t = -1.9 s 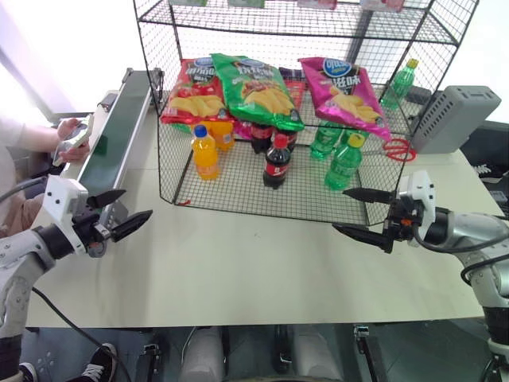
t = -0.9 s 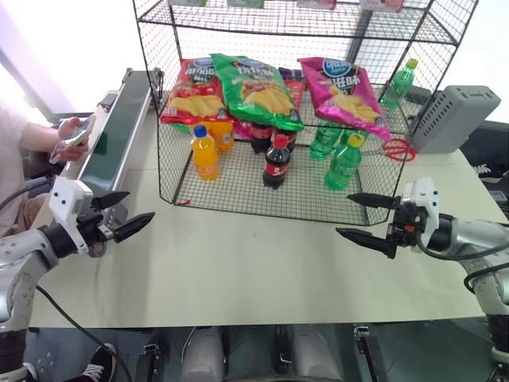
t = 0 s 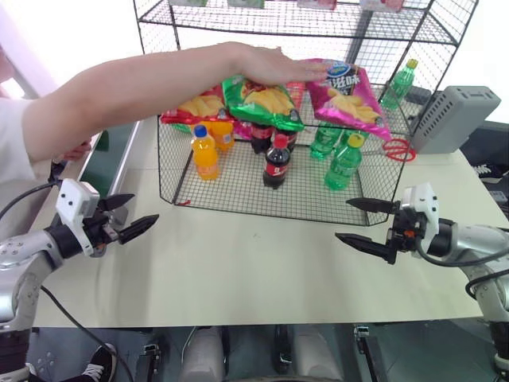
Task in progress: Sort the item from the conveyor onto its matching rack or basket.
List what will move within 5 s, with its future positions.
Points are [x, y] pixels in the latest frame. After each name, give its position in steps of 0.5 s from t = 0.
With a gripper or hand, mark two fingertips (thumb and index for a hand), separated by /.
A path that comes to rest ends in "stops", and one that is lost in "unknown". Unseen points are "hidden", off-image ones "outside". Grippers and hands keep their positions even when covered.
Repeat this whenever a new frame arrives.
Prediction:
pink chip bag: [344, 96] [229, 78] [71, 62] [111, 55] [139, 78] [127, 102] [116, 124] [104, 151] [87, 185] [78, 206] [72, 216]
white smartphone: [68, 145] [72, 143] [66, 139] [48, 137] hidden hidden [67, 122] [74, 120] stops
left gripper: [135, 194]/[159, 215] [139, 193]/[163, 213] [141, 189]/[165, 210] [140, 198]/[164, 218] [136, 200]/[158, 219] [126, 196]/[151, 217] [86, 204]/[117, 234] [48, 226]/[78, 260] [37, 227]/[66, 261] [50, 228]/[66, 248] [64, 227]/[67, 232]
right gripper: [345, 201]/[335, 234] [348, 201]/[337, 233] [350, 196]/[338, 230] [342, 194]/[331, 227] [333, 191]/[324, 225] [322, 190]/[314, 224] [286, 194]/[282, 229] [269, 205]/[269, 244] stops
hand on the left: [76, 127]/[91, 142] [80, 124]/[90, 142] [68, 121]/[82, 137] [52, 126]/[65, 135] [56, 140]/[69, 142] [56, 136]/[68, 138] [63, 110]/[78, 122] [72, 102]/[88, 123] [71, 102]/[89, 127] stops
hand on the right: [312, 78]/[331, 66] outside [24, 28]/[40, 12] [110, 42]/[119, 48] [147, 71]/[156, 82] [123, 87]/[127, 76] [52, 178]/[63, 169] outside outside outside outside

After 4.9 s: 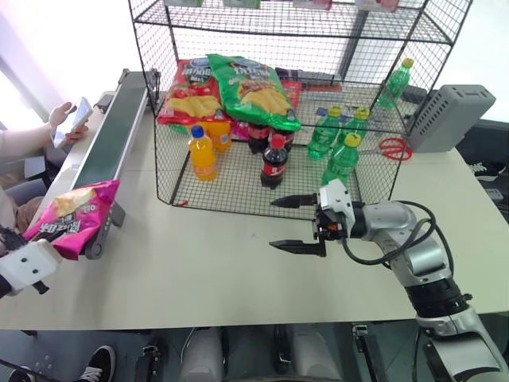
pink chip bag: [73, 219] [89, 213] [126, 219] [183, 209] [228, 194] [273, 178] [363, 114] [366, 82] [343, 81] [327, 81] [325, 86]
left gripper: [64, 230]/[68, 236] [87, 218]/[90, 222] [127, 216]/[131, 220] [168, 209]/[172, 213] [178, 204]/[179, 213] [187, 200]/[186, 213] [194, 190]/[195, 208] [201, 187]/[205, 208] [200, 187]/[207, 208] [199, 188]/[209, 209] [199, 191]/[210, 212]
right gripper: [270, 204]/[269, 244] [275, 204]/[276, 241] [276, 206]/[283, 241] [274, 208]/[283, 242] [294, 206]/[298, 228] [314, 203]/[313, 215] [372, 157]/[368, 162] [376, 119]/[371, 124] [365, 105]/[359, 111] [361, 87]/[345, 109] [354, 80]/[325, 122]
hand on the left: [70, 103]/[87, 127] [69, 104]/[86, 128] [65, 105]/[84, 130] [64, 106]/[83, 131] [66, 105]/[84, 129] [67, 104]/[85, 128] [73, 102]/[91, 126] [72, 102]/[91, 126] [67, 103]/[87, 127] [61, 107]/[83, 129] [60, 109]/[84, 129]

